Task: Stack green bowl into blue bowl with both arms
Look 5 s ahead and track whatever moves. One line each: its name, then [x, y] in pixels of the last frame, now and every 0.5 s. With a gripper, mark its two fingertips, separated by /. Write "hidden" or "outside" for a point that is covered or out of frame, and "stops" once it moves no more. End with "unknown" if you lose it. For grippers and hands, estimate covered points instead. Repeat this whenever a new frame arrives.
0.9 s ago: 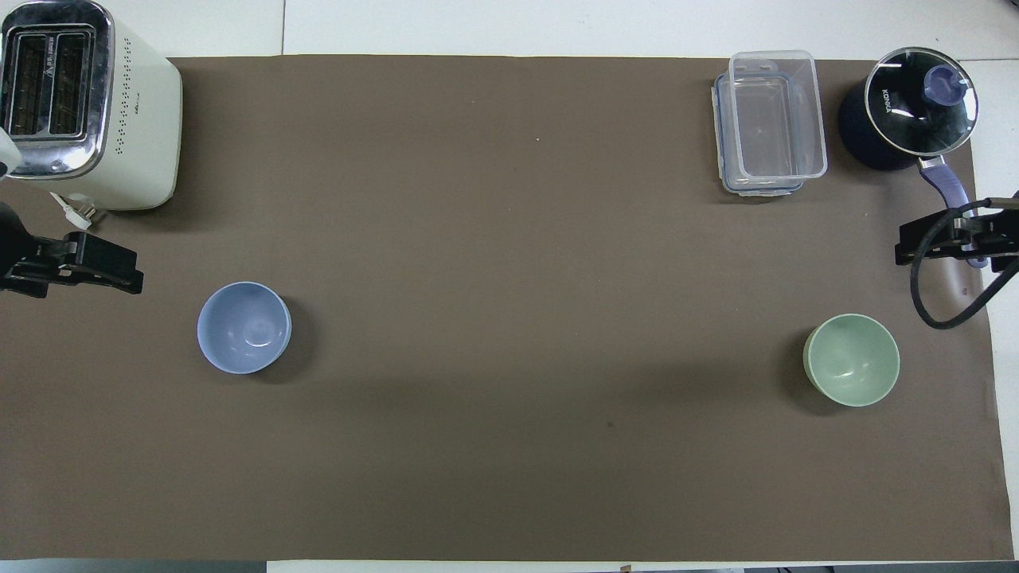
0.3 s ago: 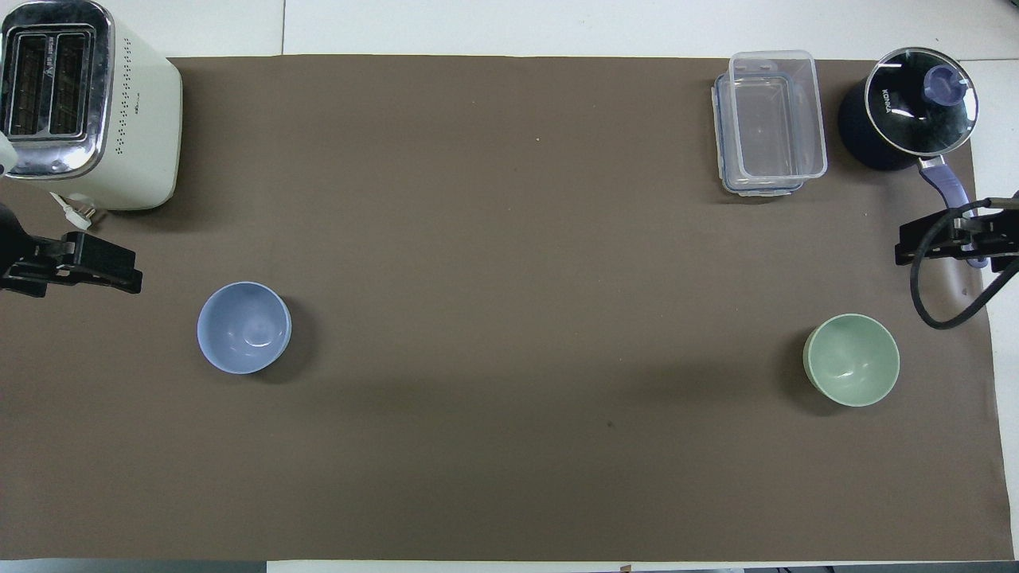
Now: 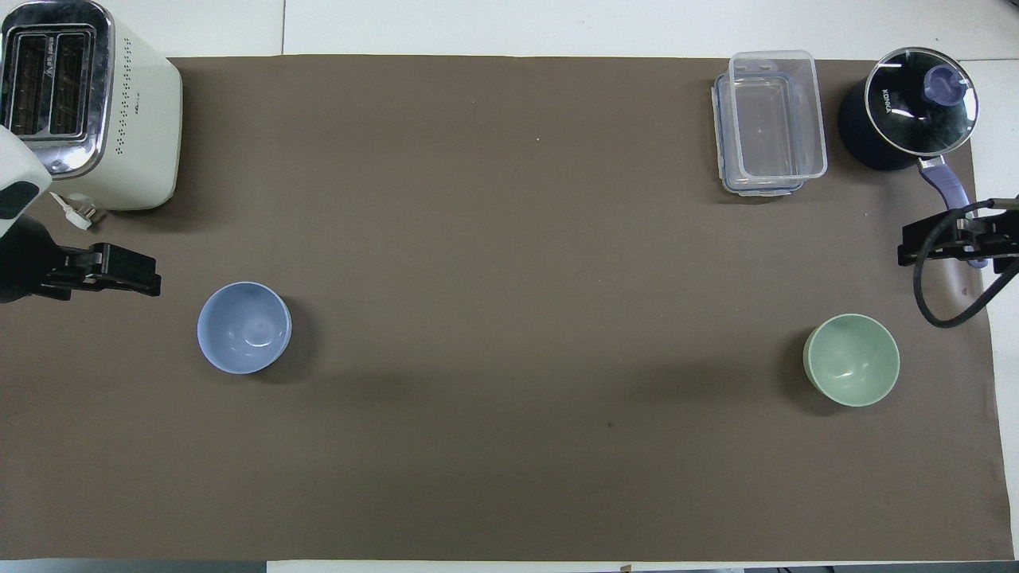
blue bowl: [244, 328] [244, 328] [244, 328] [244, 328] [253, 324] [292, 291] [463, 324] [503, 340] stops
green bowl: [852, 360] [852, 360] [852, 360] [852, 360] [851, 360] [846, 360] [862, 337] [876, 307] [840, 291] [706, 290] [599, 305]
robot's left gripper: [147, 282]/[62, 287] [190, 319]/[123, 321] [225, 323]/[169, 316] [234, 324]/[185, 313] [218, 319]/[210, 317] [243, 287]/[239, 287] [432, 317]/[428, 317] [465, 335]/[462, 335] [476, 335]/[453, 334] [402, 283]/[341, 295] [210, 260]/[139, 269]
robot's right gripper: [998, 261]/[907, 254] outside/[949, 289] [972, 347]/[901, 346] [954, 348]/[890, 351] [926, 351]/[871, 352] [893, 354]/[879, 354] [903, 337]/[900, 337] [928, 300]/[925, 300] [867, 283]/[863, 283] [762, 292]/[758, 292] [638, 301]/[635, 301]

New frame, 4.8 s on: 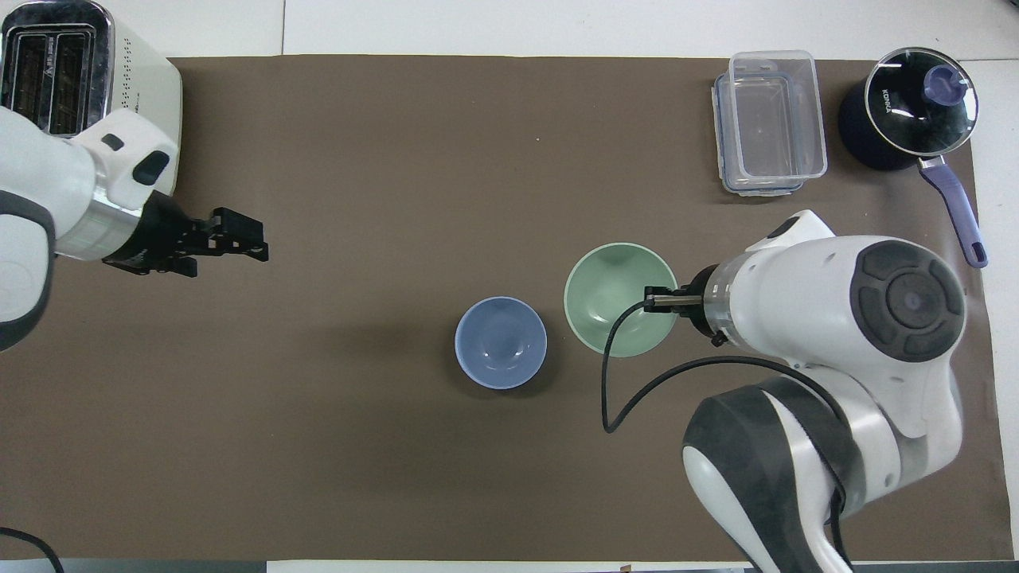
green bowl: [621, 299] [559, 315] [513, 327] [507, 334] [499, 339] stops
robot's left gripper: [268, 247]/[203, 263] [151, 273]/[67, 274] [132, 280]/[47, 277] [143, 267]/[58, 271] stops
robot's right gripper: [679, 300]/[675, 300] [589, 310]/[586, 310] [559, 321]/[557, 322] [550, 330]/[547, 330] [545, 331]/[543, 331] [540, 335]/[537, 336] [583, 322]/[533, 326] [721, 309]/[655, 300] [830, 287]/[761, 272] [885, 288]/[813, 274] [919, 254]/[836, 243]

